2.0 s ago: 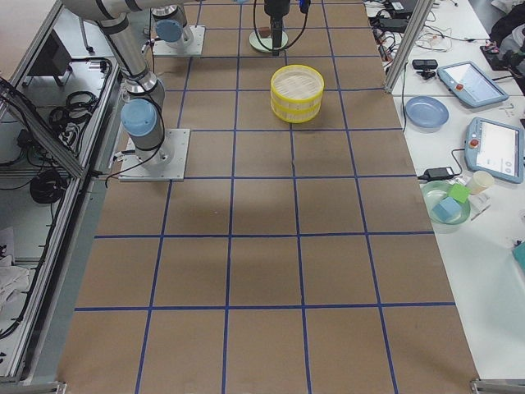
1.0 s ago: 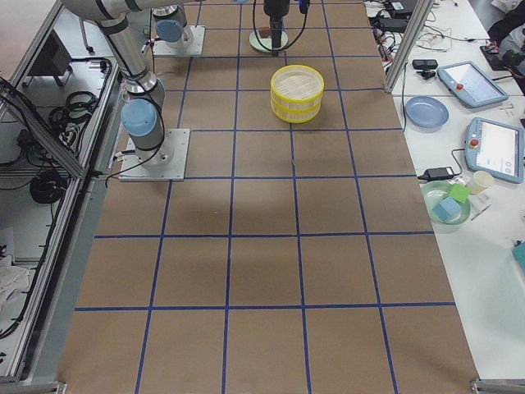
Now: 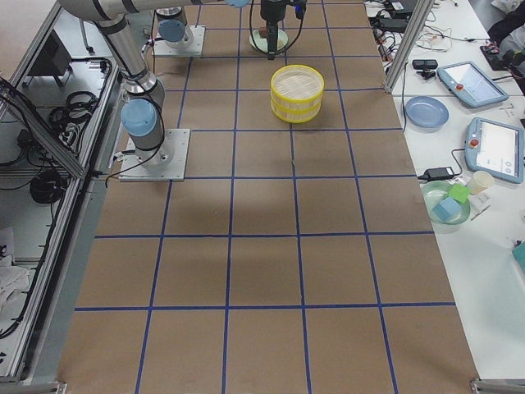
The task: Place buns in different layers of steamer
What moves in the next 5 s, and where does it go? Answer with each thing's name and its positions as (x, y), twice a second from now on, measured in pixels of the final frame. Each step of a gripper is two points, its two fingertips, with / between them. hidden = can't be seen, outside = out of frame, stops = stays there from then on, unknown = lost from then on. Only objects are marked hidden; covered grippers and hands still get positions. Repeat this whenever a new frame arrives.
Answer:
yellow upper steamer layer: (297, 88) (297, 88) (297, 88) (297, 88) (297, 88) (297, 89) (297, 86) (297, 83) (295, 91) (292, 98) (290, 105)
left gripper: (271, 60)/(271, 55) (282, 76)/(282, 70) (293, 92)/(293, 86) (302, 105)/(302, 99) (301, 105)/(301, 100) (300, 105)/(300, 101) (299, 103)/(299, 100) (298, 99)/(298, 96) (295, 106)/(296, 103) (293, 114)/(293, 110) (290, 120)/(291, 117)
right gripper: outside outside outside (272, 34)/(280, 37) (277, 34)/(284, 36) (281, 34)/(287, 36) (287, 37)/(292, 38) (293, 40)/(298, 41) (294, 54)/(299, 55) (294, 68)/(299, 69) (294, 81)/(300, 81)

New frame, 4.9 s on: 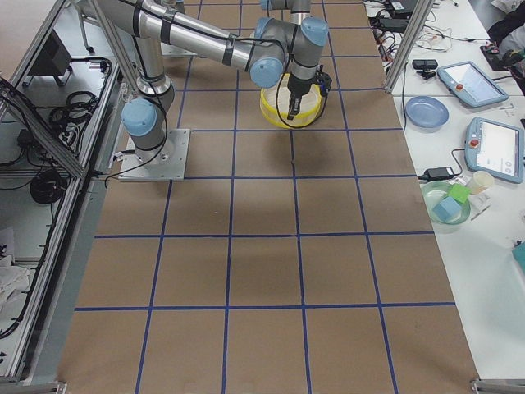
yellow upper steamer layer: (290, 105) (290, 105) (292, 101) (294, 95) (296, 89) stops
left gripper: (290, 120)/(291, 117) (290, 120)/(291, 117) (292, 116)/(292, 113) (293, 111)/(294, 107) (295, 105)/(295, 102) (295, 104)/(295, 100) (295, 103)/(295, 98) (297, 98)/(297, 92) (299, 92)/(299, 87) (295, 78)/(295, 73) (279, 46)/(279, 41)
right gripper: (294, 80)/(299, 80) (292, 82)/(302, 82) (291, 73)/(302, 73) (290, 58)/(301, 59) (289, 44)/(299, 45) (275, 36)/(284, 37) (265, 30)/(275, 32) (264, 30)/(273, 33) stops

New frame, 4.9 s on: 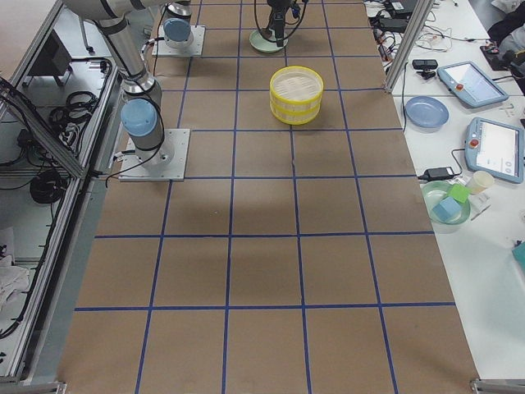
brown bun: (266, 33) hidden hidden (293, 25) (298, 37) (299, 54) (301, 70) (302, 81) stops
right gripper: (264, 31)/(269, 34) (269, 26)/(274, 28) (277, 23)/(282, 24) (290, 21)/(294, 22) (296, 32)/(300, 33) (298, 49)/(302, 50) (298, 60)/(305, 60) (296, 61)/(308, 60) outside outside outside

